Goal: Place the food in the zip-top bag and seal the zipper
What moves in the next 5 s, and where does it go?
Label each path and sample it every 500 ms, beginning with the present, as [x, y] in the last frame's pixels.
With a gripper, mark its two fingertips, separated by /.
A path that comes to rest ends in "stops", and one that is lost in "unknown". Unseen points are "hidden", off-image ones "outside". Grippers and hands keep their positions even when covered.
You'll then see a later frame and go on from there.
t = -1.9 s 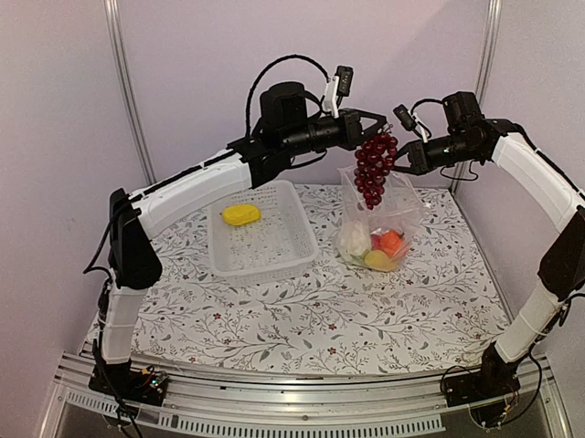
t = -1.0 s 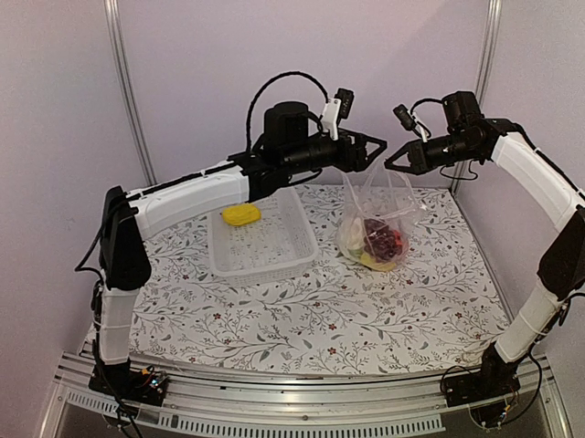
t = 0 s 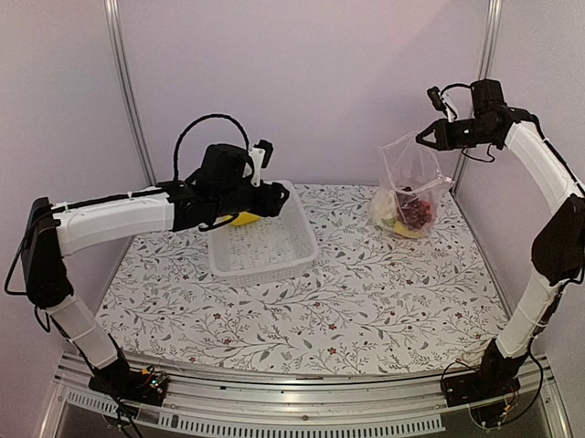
clear zip-top bag: [409, 188] [402, 205] [403, 206] [403, 207] [403, 208] stops
bunch of red grapes: [414, 210] [400, 226] stops
yellow toy corn: [240, 214] [240, 214] [240, 214] [241, 215] hidden hidden [247, 223] [237, 227] [237, 230] [246, 220] [305, 197]
orange toy fruit: [424, 211] [423, 229] [424, 230] stops
robot's left gripper: [264, 189]/[287, 195] [239, 201]/[263, 202] [237, 191]/[260, 195] [234, 202]/[256, 209] [233, 208]/[253, 220] [241, 222]/[261, 233] [236, 209]/[261, 212] [231, 216]/[254, 218] [229, 231]/[249, 234] [245, 219]/[263, 222] [305, 184]/[322, 185]
robot's right gripper: [417, 140]/[417, 140] [409, 164]/[409, 164] [409, 164]/[409, 164] [410, 167]/[410, 167] [409, 168]/[409, 168] [408, 169]/[408, 169] [408, 171]/[408, 171] stops

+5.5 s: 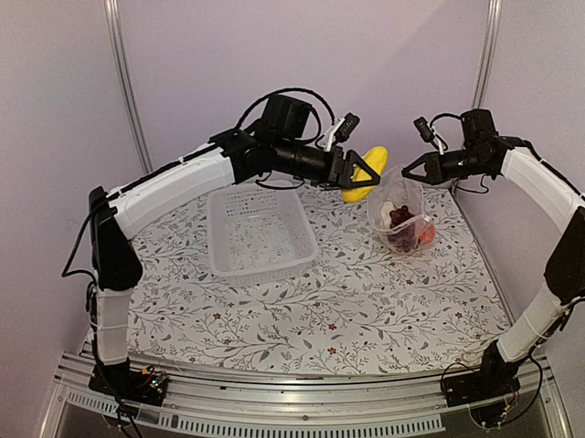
clear zip-top bag: [400, 212] [400, 212] [401, 212] [399, 212] [399, 219] [398, 219] [395, 216] [394, 215] [389, 230] [384, 245] [378, 259]
bunch of red grapes: [402, 229] [402, 230] [402, 229] [400, 231] [396, 239] [396, 238] [391, 236] [388, 235] [390, 252] [392, 271] [392, 283]
yellow toy corn: [364, 174] [384, 186] [396, 192] [385, 205] [391, 202] [384, 203] [380, 202] [386, 203] [384, 222] [382, 243] [389, 256]
orange toy fruit: [424, 234] [424, 234] [425, 234] [422, 236] [419, 241] [418, 241] [414, 241] [412, 241] [406, 253] [400, 266] hidden
white toy cauliflower: [390, 214] hidden hidden hidden hidden hidden hidden hidden hidden [353, 270] [345, 282]
yellow toy lemon: hidden hidden hidden hidden hidden hidden [405, 253] [403, 254] [388, 269] [372, 285] [375, 298]
robot's left gripper: [365, 185]/[378, 182] [388, 222]/[401, 212] [401, 204]/[409, 188] [388, 218]/[397, 202] [395, 205]/[404, 180] [386, 207]/[400, 176] [377, 177]/[392, 146] [370, 163]/[393, 142] [353, 113]/[385, 124] [401, 213]/[409, 251] [392, 252]/[396, 282]
robot's right gripper: [403, 174]/[403, 174] [402, 174]/[403, 174] [405, 172]/[405, 172] [403, 171]/[403, 171] [401, 173]/[401, 173] [401, 173]/[401, 173] [399, 168]/[399, 168] [400, 167]/[400, 167] [400, 170]/[400, 170] [396, 184]/[396, 184] [391, 189]/[391, 189]

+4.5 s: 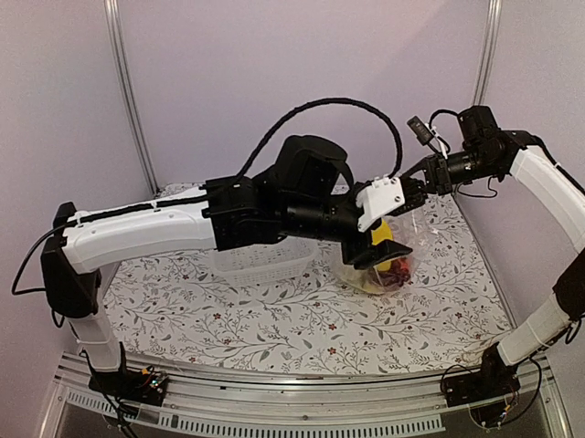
clear zip-top bag: [384, 245] [378, 259] [382, 251] [380, 251] [378, 250] [378, 250] [376, 245] [375, 240] [374, 237] stops
bunch of red grapes: [392, 271] [392, 283] [393, 274] [390, 274] [388, 275] [384, 269] [380, 260] [379, 256] [378, 253] stops
yellow toy corn: [382, 243] [389, 256] [391, 253] [390, 256] [389, 257] [386, 249] [381, 237] [380, 232] [379, 229] stops
white toy cauliflower: [353, 270] [345, 282] [348, 271] [348, 271] [347, 270] [347, 265] [346, 261] [345, 259] stops
yellow toy lemon: [372, 285] [375, 298] [375, 287] [373, 288] [371, 288] [372, 284] [376, 280] [376, 279] stops
robot's left gripper: [401, 213]/[409, 251] [392, 252]/[396, 282] [386, 248]/[390, 265] [390, 251]/[394, 267] [393, 257]/[394, 260] [390, 242]/[390, 242] [384, 223]/[384, 223] [381, 218]/[381, 218] stops
robot's right gripper: [396, 184]/[396, 184] [391, 189]/[391, 189] [390, 190]/[390, 190] [389, 190]/[389, 190] [388, 190]/[388, 190] [411, 164]/[412, 162] [422, 210]/[420, 206] [425, 218]/[424, 211] [434, 230]/[434, 218] [417, 222]/[417, 211] [414, 215]/[414, 210]

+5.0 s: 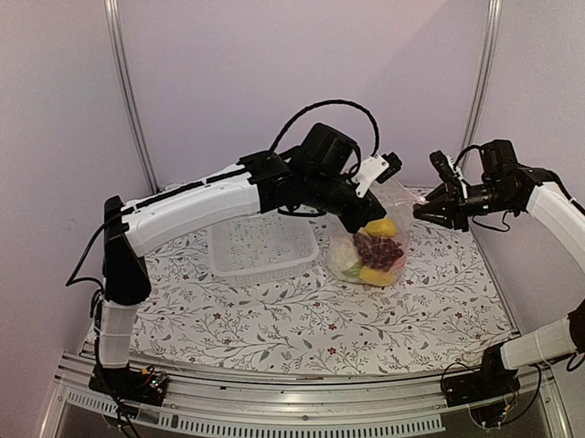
clear zip-top bag: [372, 236] [372, 236] [375, 236] [382, 241] [386, 248] [386, 252] [387, 252] [387, 253] [387, 253] [384, 241] [391, 235]
bunch of red grapes: [378, 251] [378, 250] [381, 251] [388, 257] [392, 262] [391, 264] [391, 265] [391, 265] [392, 263] [394, 253] [405, 249]
yellow toy corn: [378, 227] [378, 227] [379, 225] [386, 229] [391, 234] [391, 235] [393, 235] [395, 236] [396, 236] [379, 229] [385, 230]
orange toy fruit: [396, 261] [396, 261] [400, 265] [408, 274] [412, 280] [411, 282] [411, 283] [411, 284] [411, 284] [418, 263] [426, 252]
white toy cauliflower: [345, 256] [345, 256] [350, 260] [360, 269] [364, 274] [364, 275] [364, 275] [364, 275] [364, 274] [368, 273] [380, 274]
yellow toy lemon: [377, 276] [377, 276] [381, 279] [389, 288] [391, 293] [390, 295] [389, 296] [389, 296] [388, 295] [402, 282] [416, 274]
robot's left gripper: [383, 215]/[383, 215] [383, 214]/[383, 214] [382, 198]/[392, 213] [405, 159]/[417, 185] [419, 185]/[425, 207] [421, 194]/[424, 209] [420, 196]/[423, 206] [419, 200]/[420, 206] [412, 198]/[413, 201] [410, 186]/[411, 188] [395, 189]/[396, 191]
robot's right gripper: [414, 215]/[414, 209] [415, 210]/[415, 209] [418, 209]/[418, 208] [422, 204]/[422, 203] [419, 212]/[419, 212] [418, 214]/[418, 214] [417, 214]/[417, 214] [417, 214]/[417, 213] [413, 210]/[413, 210] [421, 194]/[421, 193] [429, 186]/[429, 186]

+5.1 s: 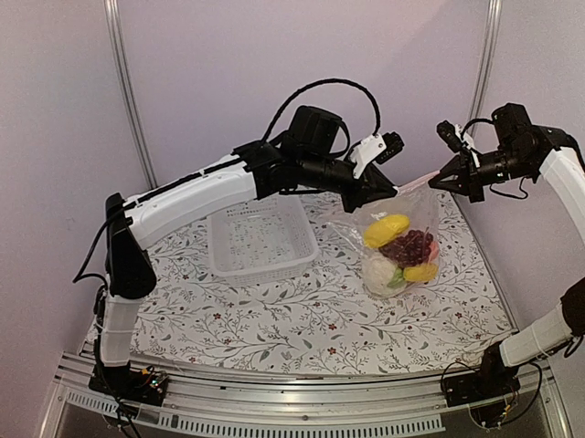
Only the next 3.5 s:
clear zip-top bag: [393, 234] [393, 235] [393, 235] [394, 233] [392, 225] [384, 183] [376, 237] [381, 262]
bunch of red grapes: [408, 248] [408, 248] [409, 247] [409, 246] [408, 237] [396, 194] [382, 237] [387, 258]
yellow toy corn: [387, 230] [387, 231] [387, 232] [387, 231] [385, 222] [372, 180] [357, 246] [366, 279]
orange toy fruit: [429, 250] [428, 249] [427, 248] hidden hidden [413, 195] [398, 221] [403, 241]
white toy cauliflower: [383, 275] [384, 275] [385, 275] [386, 275] [384, 264] [371, 212] [355, 225] [359, 234]
yellow toy lemon: [420, 272] [420, 271] [421, 270] [421, 268] [419, 260] [404, 213] hidden hidden
robot's left gripper: [391, 191]/[392, 193] [367, 204]/[368, 206] [348, 219]/[349, 221] [329, 225]/[330, 226] [326, 218]/[327, 219] [326, 170]/[327, 171] [325, 230]/[329, 243] [234, 163]/[265, 180]
robot's right gripper: [432, 183]/[432, 183] [433, 182]/[433, 182] [432, 182]/[432, 181] [433, 180]/[433, 180] [431, 176]/[431, 176] [423, 145]/[423, 144] [428, 222]/[430, 206] [438, 182]/[452, 158]

